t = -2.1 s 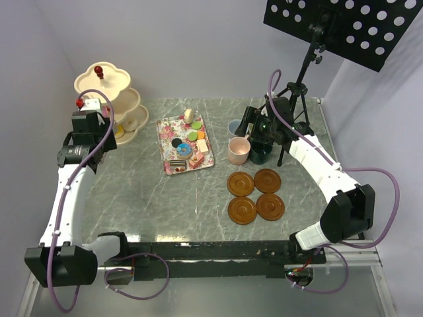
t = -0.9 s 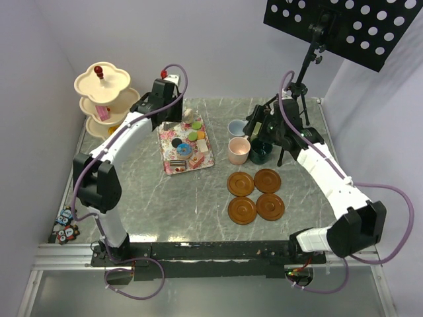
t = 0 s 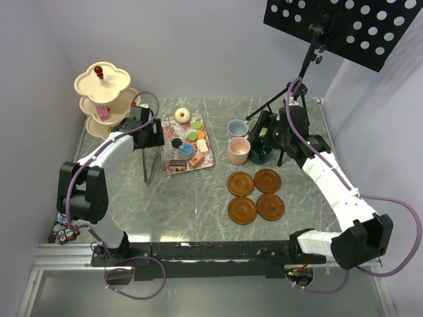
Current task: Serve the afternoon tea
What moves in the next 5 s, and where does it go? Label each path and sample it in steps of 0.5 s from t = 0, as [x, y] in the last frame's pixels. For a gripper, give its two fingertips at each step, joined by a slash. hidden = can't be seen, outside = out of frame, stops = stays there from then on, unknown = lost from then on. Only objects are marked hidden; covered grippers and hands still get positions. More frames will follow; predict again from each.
metal tongs: [151, 159] [151, 159] [152, 159] [156, 157] [157, 155] [154, 156] [154, 155] [152, 151] [150, 141] [162, 127] [170, 121]
robot's left gripper: [143, 146]/[162, 143] [137, 157]/[157, 154] [138, 156]/[156, 153] [138, 164]/[157, 159] [140, 160]/[155, 156] [143, 161]/[162, 155] [149, 162]/[161, 159] [145, 157]/[154, 156] [145, 148]/[153, 147] [159, 126]/[168, 127] [166, 119]/[178, 120]
robot's right gripper: [251, 134]/[270, 141] [250, 139]/[269, 147] [252, 141]/[271, 149] [252, 144]/[271, 152] [253, 145]/[271, 153] [253, 145]/[271, 153] [252, 145]/[271, 153] [250, 146]/[269, 154] [248, 145]/[266, 153] [248, 143]/[266, 151] [248, 141]/[267, 148]

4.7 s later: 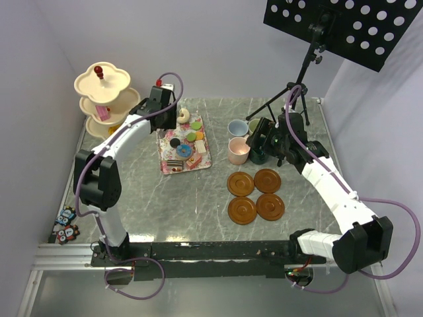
metal tongs: [169, 121] [171, 121] [174, 121] [171, 129] [161, 146] stops
robot's left gripper: [163, 124]/[173, 125] [166, 121]/[179, 122] [168, 122]/[181, 124] [169, 123]/[182, 125] [164, 135]/[183, 137] [148, 146]/[169, 141] [107, 134]/[127, 120] [103, 142]/[123, 127] [104, 142]/[126, 129] stops
robot's right gripper: [248, 142]/[266, 149] [248, 141]/[267, 148] [248, 141]/[268, 148] [249, 141]/[268, 148] [249, 141]/[268, 148] [237, 134]/[258, 135] [174, 144]/[193, 140] [164, 151]/[180, 148] [158, 156]/[170, 154] [161, 156]/[170, 155] [164, 156]/[170, 156]

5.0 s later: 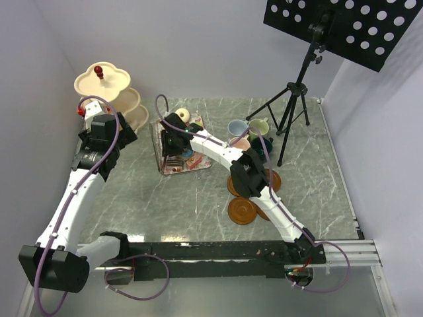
metal tongs: [160, 148] [160, 146] [165, 140] [176, 128] [193, 130] [196, 147] [197, 155] stops
robot's right gripper: [164, 156]/[170, 156] [166, 154]/[169, 154] [169, 152]/[169, 152] [183, 142]/[183, 142] [206, 143]/[206, 143] [206, 154]/[207, 154] [202, 167]/[218, 165] [200, 159]/[217, 158] [192, 158]/[209, 153] [195, 165]/[209, 160] [199, 166]/[206, 163]

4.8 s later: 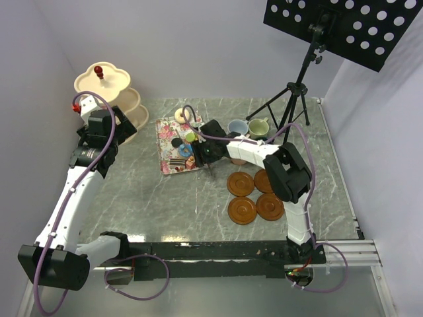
metal tongs: [196, 153] [199, 153] [202, 146] [206, 147] [211, 158] [210, 162] [212, 165] [213, 169] [214, 169] [213, 169] [212, 165]
robot's left gripper: [106, 138]/[128, 125] [106, 138]/[128, 125] [106, 139]/[128, 125] [107, 138]/[129, 125] [108, 139]/[130, 126] [108, 139]/[130, 126] [108, 139]/[129, 125] [108, 139]/[129, 125] [107, 135]/[128, 121] [107, 135]/[128, 121] [103, 126]/[124, 111]
robot's right gripper: [196, 166]/[206, 162] [201, 164]/[207, 162] [202, 155]/[208, 153] [207, 157]/[213, 155] [212, 167]/[220, 163] [212, 172]/[222, 167] [213, 175]/[224, 170] [214, 177]/[224, 172] [215, 181]/[225, 176] [215, 180]/[224, 175] [214, 176]/[222, 172]

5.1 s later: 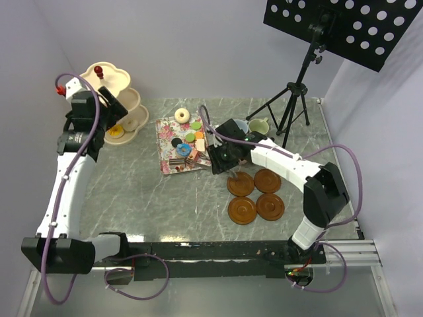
metal tongs: [211, 164] [200, 137] [174, 119] [158, 113] [157, 119] [160, 129] [164, 140] [165, 141] [166, 142] [167, 142] [170, 142]
salmon-pink cake slice: [192, 157] [181, 121] [153, 105] [138, 98] [133, 98] [131, 100] stops
robot's left gripper: [100, 122]/[120, 107] [86, 123]/[105, 106] [80, 117]/[99, 99] [83, 118]/[102, 100] [87, 120]/[105, 102] [88, 121]/[106, 103] [89, 121]/[107, 103] [90, 124]/[109, 107] [142, 140]/[162, 131] [159, 141]/[177, 135] [163, 140]/[178, 136]
robot's right gripper: [214, 172]/[222, 169] [206, 147]/[214, 143] [177, 129]/[184, 126] [161, 123]/[168, 122] [153, 121]/[159, 120] [151, 122]/[160, 121] [149, 121]/[161, 119] [160, 143]/[173, 139] [185, 124]/[201, 122] [217, 101]/[233, 100] [221, 104]/[236, 105]

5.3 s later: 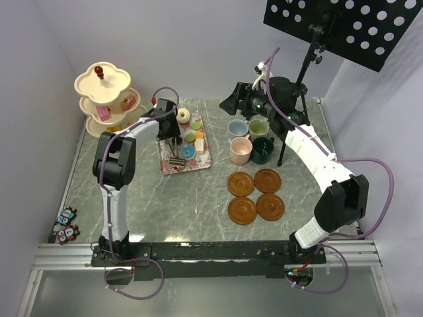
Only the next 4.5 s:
metal tongs: [172, 143] [170, 139] [167, 134] [170, 132] [169, 139] [168, 154] [166, 153] [164, 150] [167, 170] [169, 177]
chocolate layer cake slice: [177, 163] [175, 159] [171, 154] [169, 152] [165, 152] hidden hidden hidden hidden hidden
robot's left gripper: [165, 138]/[176, 135] [163, 132]/[172, 130] [161, 124]/[170, 121] [164, 120]/[170, 118] [165, 133]/[173, 131] [164, 158]/[174, 158] [160, 153]/[173, 152] [159, 156]/[173, 153] [159, 155]/[173, 152] [153, 177]/[174, 173]

